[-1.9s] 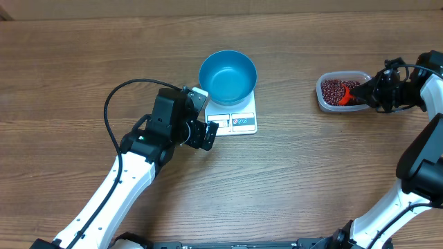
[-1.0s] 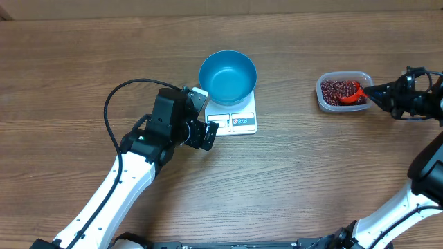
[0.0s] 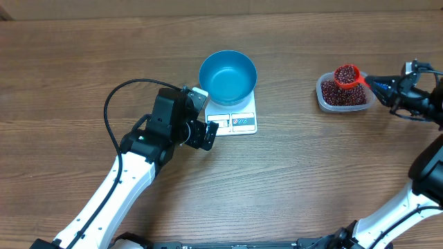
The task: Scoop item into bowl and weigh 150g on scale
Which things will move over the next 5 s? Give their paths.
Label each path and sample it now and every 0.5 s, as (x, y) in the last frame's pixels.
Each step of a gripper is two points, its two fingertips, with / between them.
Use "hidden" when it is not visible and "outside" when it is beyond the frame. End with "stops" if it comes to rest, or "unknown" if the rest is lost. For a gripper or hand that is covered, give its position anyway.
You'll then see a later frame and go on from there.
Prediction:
red measuring scoop: (349, 77) (296, 69) (252, 69) (236, 71) (237, 65) hidden (237, 57) (338, 57) (369, 89) (358, 95) (350, 96)
robot's right gripper: (364, 80)/(364, 80) (313, 70)/(313, 70) (262, 67)/(262, 67) (245, 71)/(245, 71) (240, 64)/(240, 64) (239, 68)/(239, 68) (241, 65)/(241, 65) (352, 59)/(352, 59) (371, 84)/(371, 84) (361, 89)/(361, 89) (345, 94)/(345, 94)

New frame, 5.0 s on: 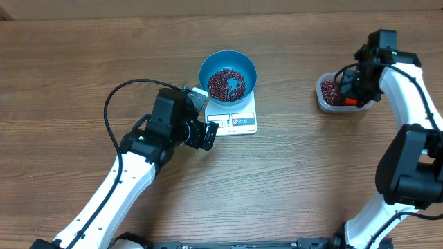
red measuring scoop: (350, 96) (346, 94) (342, 93) (344, 94) (347, 90) (353, 81) (352, 72) (298, 71) (256, 62) (237, 70) (235, 66)
robot's right gripper: (345, 94)/(345, 94) (351, 93)/(351, 93) (341, 91)/(341, 91) (345, 95)/(345, 95) (358, 100)/(358, 100) (364, 88)/(364, 88) (361, 81)/(361, 81) (308, 78)/(308, 78) (265, 65)/(265, 65) (243, 73)/(243, 73) (237, 67)/(237, 67)

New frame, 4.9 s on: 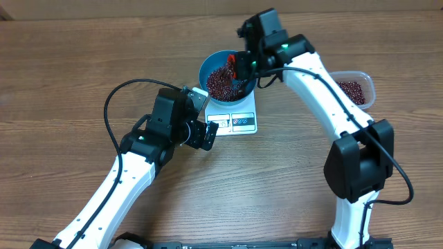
red measuring scoop: (235, 66) hidden (234, 57) (255, 53) (355, 63) (357, 91) (348, 90) (340, 91) (344, 91) (347, 91) (350, 89)
robot's right gripper: (237, 69)/(237, 69) (236, 68)/(236, 68) (237, 67)/(237, 67) (260, 56)/(260, 56) (363, 66)/(363, 66) (360, 92)/(360, 92) (344, 93)/(344, 93) (338, 96)/(338, 96) (332, 100)/(332, 100) (350, 100)/(350, 100) (353, 101)/(353, 101)

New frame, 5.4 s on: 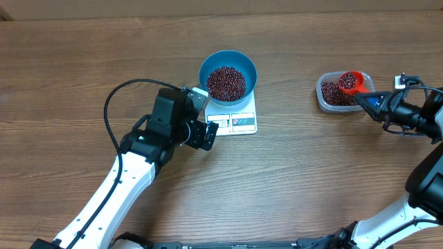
red measuring scoop: (352, 83) (350, 81) (303, 74) (256, 67) (237, 63) (237, 62) (236, 59) (236, 57) (249, 55) (319, 59) (354, 72)
robot's right gripper: (355, 97)/(355, 97) (352, 96)/(352, 96) (301, 85)/(301, 85) (248, 77)/(248, 77) (239, 72)/(239, 72) (241, 72)/(241, 72) (244, 76)/(244, 76) (242, 71)/(242, 71) (239, 70)/(239, 70) (313, 57)/(313, 57) (353, 88)/(353, 88)

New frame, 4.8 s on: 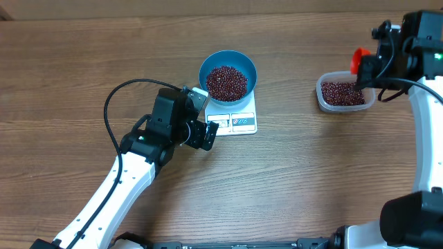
red measuring scoop: (361, 61) (344, 88) (342, 87) (335, 89) (354, 86) (345, 77) (301, 65) (274, 62) (246, 59) (241, 58) (240, 58)
robot's right gripper: (359, 74)/(359, 74) (346, 96)/(346, 96) (335, 102)/(335, 102) (334, 101)/(334, 101) (357, 100)/(357, 100) (350, 93)/(350, 93) (297, 76)/(297, 76) (250, 77)/(250, 77) (244, 75)/(244, 75) (247, 74)/(247, 74) (248, 74)/(248, 74)

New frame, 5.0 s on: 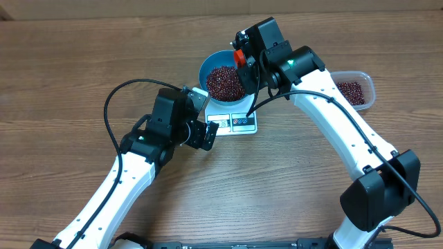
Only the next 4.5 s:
red measuring scoop: (240, 58) (237, 58) hidden hidden (269, 55) (365, 62) (357, 84) (341, 87) (343, 90) (347, 88)
robot's right gripper: (248, 74)/(248, 74) (245, 73)/(245, 73) (243, 73)/(243, 73) (243, 73)/(243, 73) (271, 62)/(271, 62) (380, 78)/(380, 78) (359, 96)/(359, 96) (336, 103)/(336, 103) (350, 103)/(350, 103) (349, 101)/(349, 101)

